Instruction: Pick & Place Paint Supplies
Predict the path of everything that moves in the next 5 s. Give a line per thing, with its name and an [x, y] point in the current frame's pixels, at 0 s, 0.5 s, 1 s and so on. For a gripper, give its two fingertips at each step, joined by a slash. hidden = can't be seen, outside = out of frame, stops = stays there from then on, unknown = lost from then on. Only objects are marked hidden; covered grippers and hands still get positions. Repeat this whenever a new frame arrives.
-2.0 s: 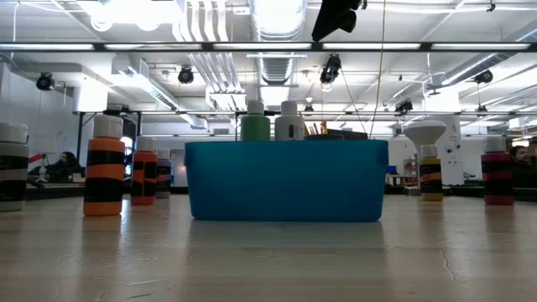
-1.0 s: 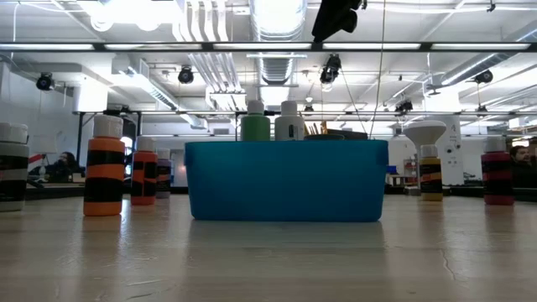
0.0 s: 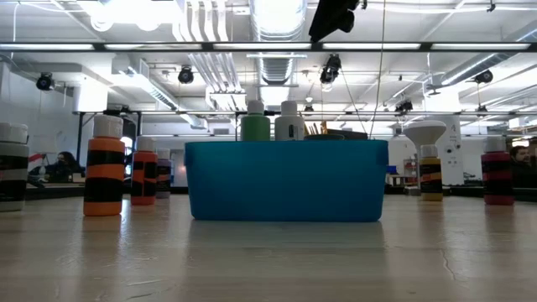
robot's right gripper: [311, 37]/[312, 42] [304, 55]/[305, 60] [303, 55]/[305, 62] [303, 56]/[305, 62] [303, 56]/[305, 62] [303, 55]/[305, 63] [303, 56]/[305, 62] [303, 56]/[304, 61] [295, 52]/[296, 56] outside outside

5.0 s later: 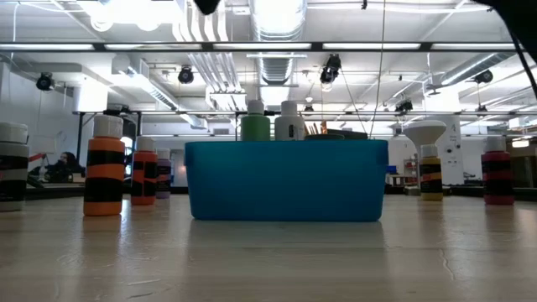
dark gray paint bottle: hidden hidden [8, 29] [35, 46] [47, 51] [53, 48] [58, 48] [84, 58] [145, 67] [217, 70] [290, 74]
orange paint bottle with black stripes: [105, 166] [105, 166] [105, 166] [105, 166] [105, 166] [105, 166] [105, 166] [111, 166] [126, 171] [143, 182] [159, 192]
robot's left gripper: outside outside [24, 61]/outside [63, 70]/[41, 56] [72, 64]/[48, 48] [79, 65]/[56, 49] [80, 64]/[57, 48] [90, 70]/[60, 40] [81, 69]/[49, 36] [88, 68]/[59, 42] [113, 62]/[93, 47]
robot's right gripper: outside outside outside outside outside outside outside outside/[103, 4] outside outside [319, 6]/[317, 14]

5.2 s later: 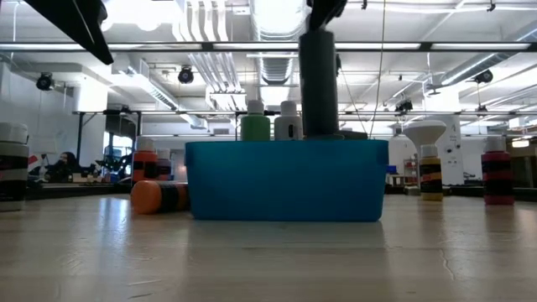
dark gray paint bottle: [319, 75] [331, 109] [323, 131] [323, 145] [322, 149] stops
robot's left gripper: [111, 62]/[92, 47] [121, 58]/[107, 48] [124, 56]/[111, 47] [124, 56]/[111, 47] [125, 56]/[111, 48] [118, 59]/[103, 47] [116, 60]/[102, 46] [127, 66]/[120, 44] [157, 114]/[164, 103] [144, 139]/[162, 131] [143, 162]/[165, 164]
robot's right gripper: [314, 27]/[312, 33] [326, 68]/[325, 73] [320, 97]/[319, 101] [319, 105]/[319, 109] [317, 115]/[317, 118] [317, 115]/[318, 119] [314, 86]/[315, 94] [333, 36]/[333, 46] [342, 27]/[342, 33] [346, 39]/[345, 43] [346, 38]/[345, 43]

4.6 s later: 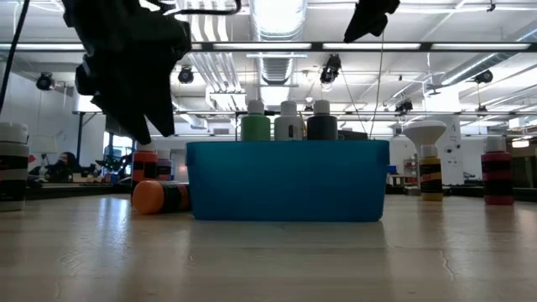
orange paint bottle with black stripes: [167, 196] [167, 196] [167, 196] [167, 196] [167, 196] [157, 193] [146, 154] [162, 95] [195, 40] [212, 12] [217, 10]
blue plastic bin: [288, 180] [288, 180] [288, 180] [296, 180] [303, 180] stops
robot's left gripper: [145, 142]/[167, 135] [143, 163]/[165, 165] [150, 174]/[176, 179] [157, 194]/[183, 202] [158, 199]/[178, 206] [153, 199]/[162, 204] [132, 166]/[138, 169] [154, 81]/[157, 76] [195, 43]/[196, 35] [216, 22]/[218, 10] [220, 25]/[222, 14]
robot's right gripper: [346, 39]/[345, 43] [346, 38]/[345, 43] [346, 37]/[344, 44] [345, 39]/[345, 42] [345, 40]/[345, 42] [345, 40]/[344, 44] [343, 46]/[342, 49] [310, 17]/[309, 20] [276, 3]/[271, 10] outside outside

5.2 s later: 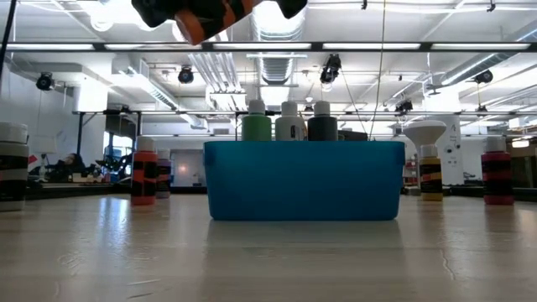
orange paint bottle with black stripes: [220, 11] [227, 8] [231, 4] [234, 2] [235, 1] [234, 1] [232, 3] [247, 20] [272, 45] [298, 71] [324, 93]
robot's left gripper: [222, 26]/[224, 16] [231, 22]/[233, 11] [238, 17]/[240, 5] [240, 14]/[242, 2] [242, 10]/outside [239, 14]/[240, 1] [237, 19]/[238, 7] [237, 21]/[239, 8] [237, 24]/[239, 3] [207, 51]/[214, 33] [176, 55]/[192, 54]
robot's right gripper: outside outside outside outside outside/[256, 5] outside/[260, 6] outside outside outside/[266, 8] [303, 48]/[301, 54] [333, 66]/[339, 74]

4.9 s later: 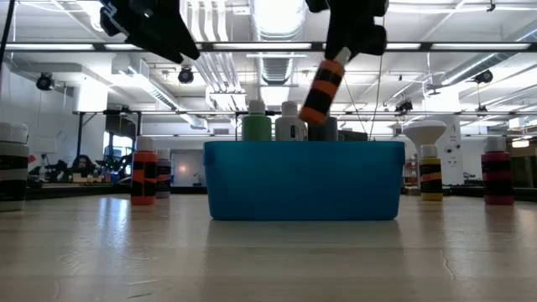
orange paint bottle with black stripes: [325, 86] [323, 122] [328, 150] [331, 159] [331, 160] [330, 163] [330, 168] [327, 170] stops
robot's left gripper: [181, 59]/[196, 55] [166, 60]/[184, 64] [166, 58]/[182, 63] [165, 58]/[181, 61] [164, 59]/[181, 63] [164, 60]/[181, 63] [164, 60]/[180, 63] [164, 61]/[180, 64] [164, 61]/[180, 65] [163, 64]/[178, 68] [158, 66]/[173, 71]
robot's right gripper: [328, 61]/[332, 70] [320, 99]/[330, 105] [323, 130]/[334, 132] [327, 138]/[338, 140] [327, 140]/[338, 142] [326, 142]/[336, 145] [328, 149]/[339, 151] [322, 148]/[337, 151] [323, 138]/[335, 142] [365, 111]/[376, 110] [371, 72]/[380, 73]

